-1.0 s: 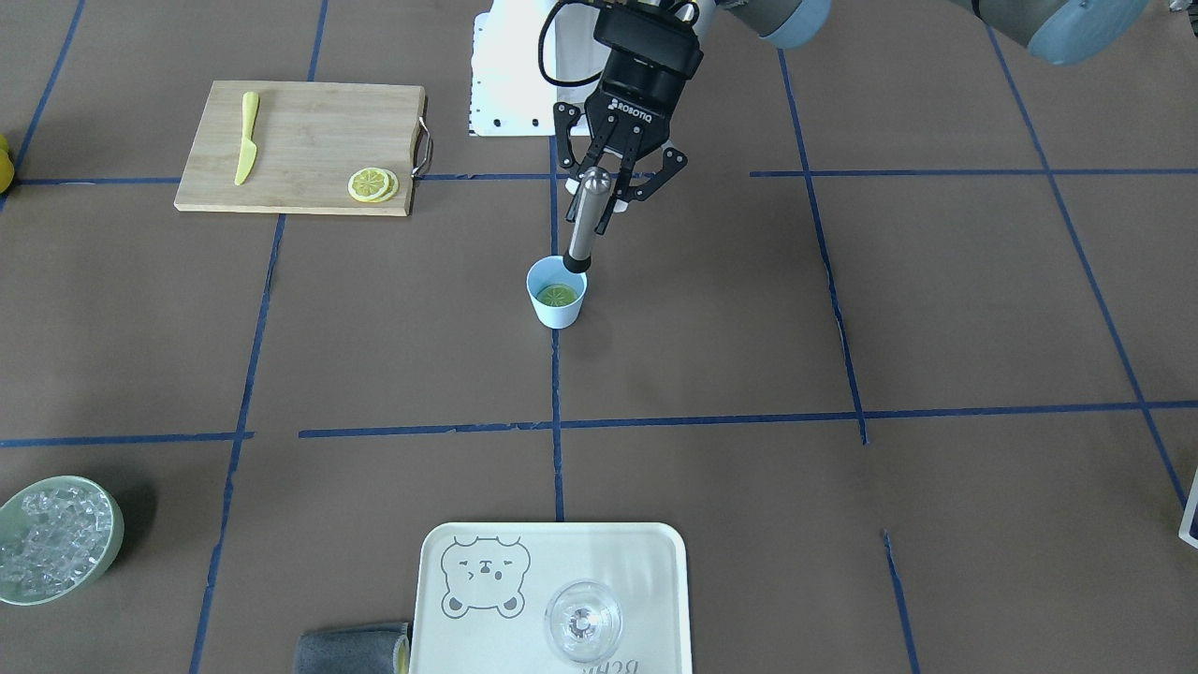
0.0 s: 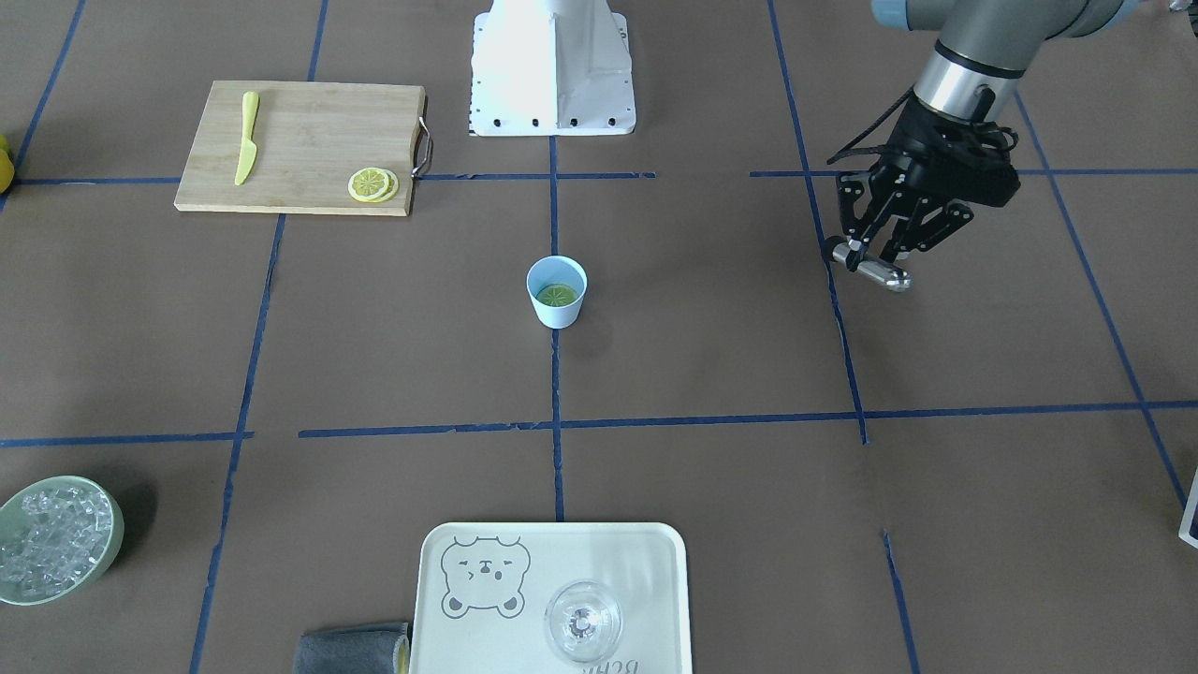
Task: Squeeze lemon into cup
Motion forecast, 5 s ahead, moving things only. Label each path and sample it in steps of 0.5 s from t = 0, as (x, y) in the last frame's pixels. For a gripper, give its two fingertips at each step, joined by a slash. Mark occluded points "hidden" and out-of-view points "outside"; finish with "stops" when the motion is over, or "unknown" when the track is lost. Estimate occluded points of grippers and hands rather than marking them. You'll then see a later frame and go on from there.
steel muddler with black tip: (870, 266) (912, 267) (939, 265) (929, 261) (918, 276) (907, 292) stops
robot's left gripper: (873, 276)/(849, 271) (932, 253)/(909, 254) (948, 260)/(926, 263) (939, 265)/(919, 267) (931, 277)/(911, 279) (941, 287)/(899, 290) (983, 291)/(916, 295) (1185, 287)/(1098, 280) outside outside outside

